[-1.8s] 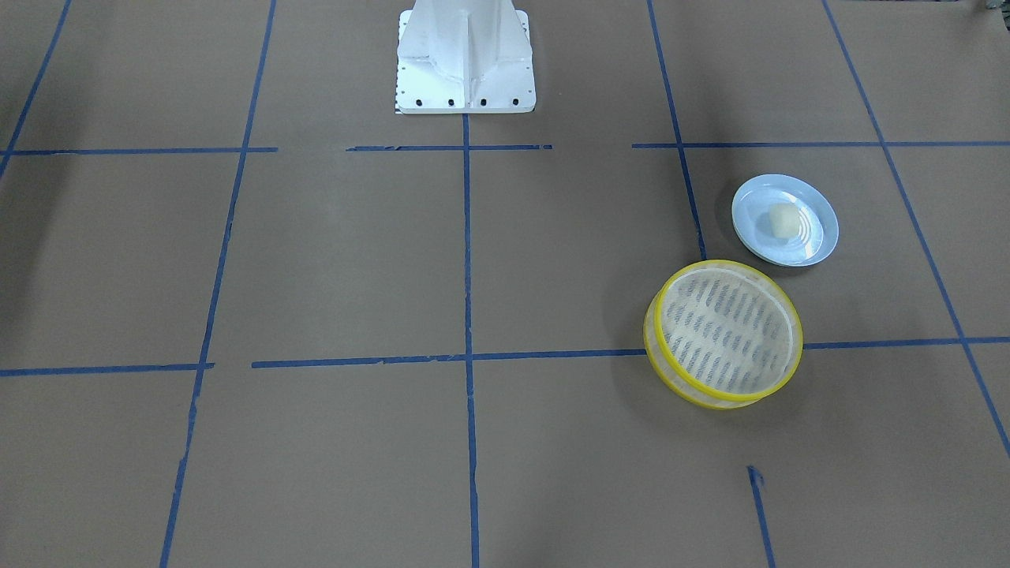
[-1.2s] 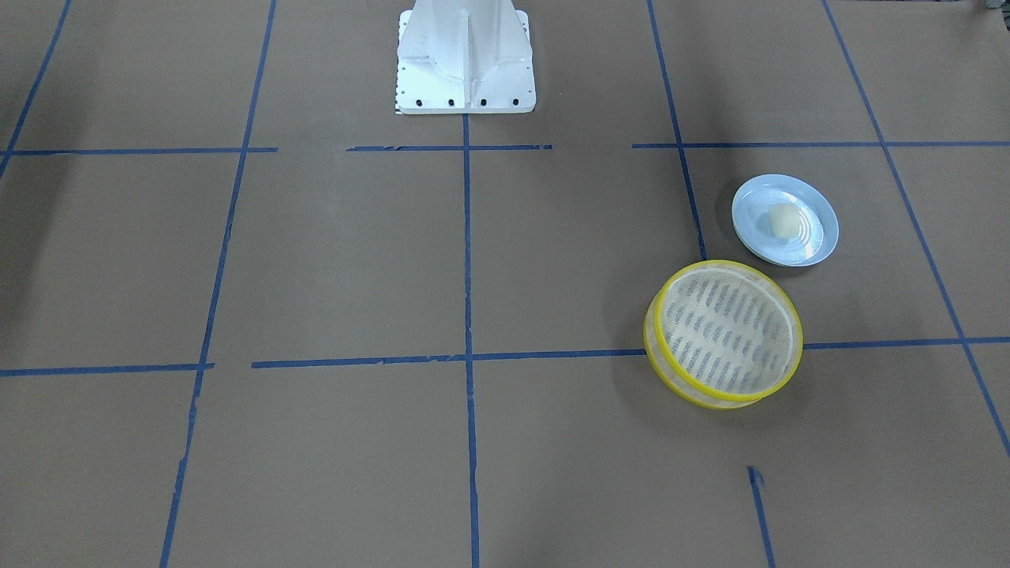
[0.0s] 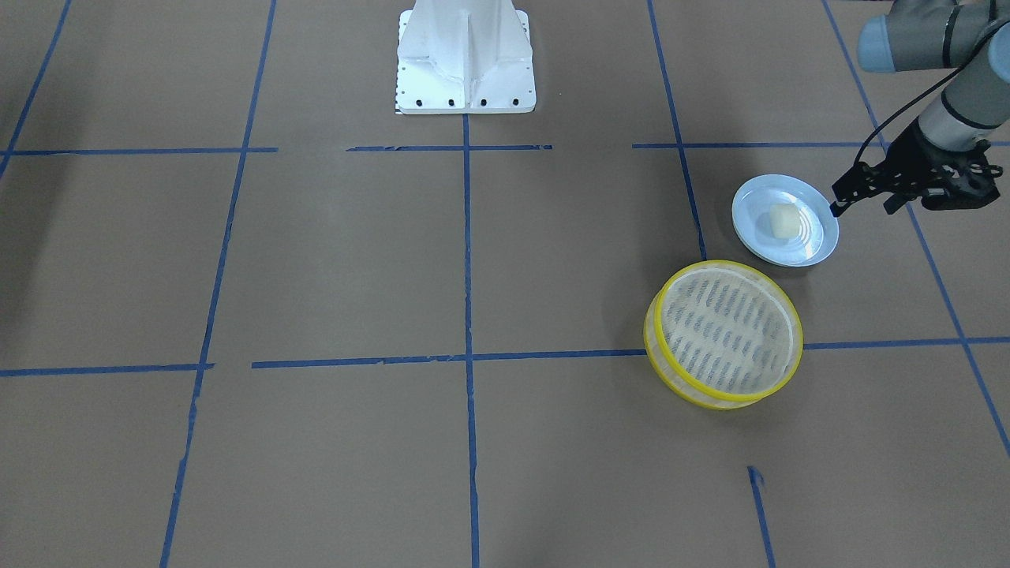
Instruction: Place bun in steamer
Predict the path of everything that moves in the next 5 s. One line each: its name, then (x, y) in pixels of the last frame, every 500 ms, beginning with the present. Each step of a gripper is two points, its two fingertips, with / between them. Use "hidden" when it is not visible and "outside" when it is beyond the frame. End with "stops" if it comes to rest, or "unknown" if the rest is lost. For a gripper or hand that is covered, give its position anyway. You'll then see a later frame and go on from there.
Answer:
white bun: (784, 221) (784, 221) (784, 221) (784, 221) (784, 221) (784, 220) (784, 219) (783, 221) (766, 253) (750, 285) (738, 299)
robot's left gripper: (883, 210)/(834, 212) (834, 218)/(786, 218) (805, 223)/(759, 221) (800, 228)/(758, 227) (800, 225)/(760, 224) (802, 220)/(766, 220) (797, 220)/(769, 220) (785, 214)/(772, 213) (781, 220)/(767, 220) (749, 277)/(734, 279) (735, 302)/(719, 303)

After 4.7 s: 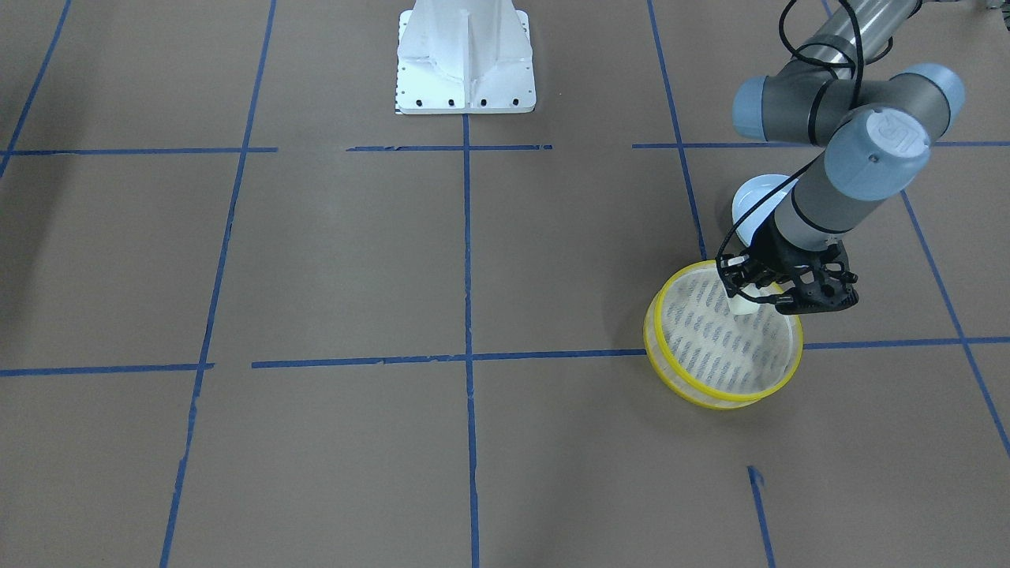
white bun: (743, 297) (734, 301) (725, 305) stops
robot's left gripper: (746, 291)/(731, 293) (731, 304)/(715, 305) (724, 307)/(707, 307) (727, 306)/(699, 307) (752, 302)/(697, 303) (852, 286)/(791, 284) outside/(967, 243) outside outside outside outside

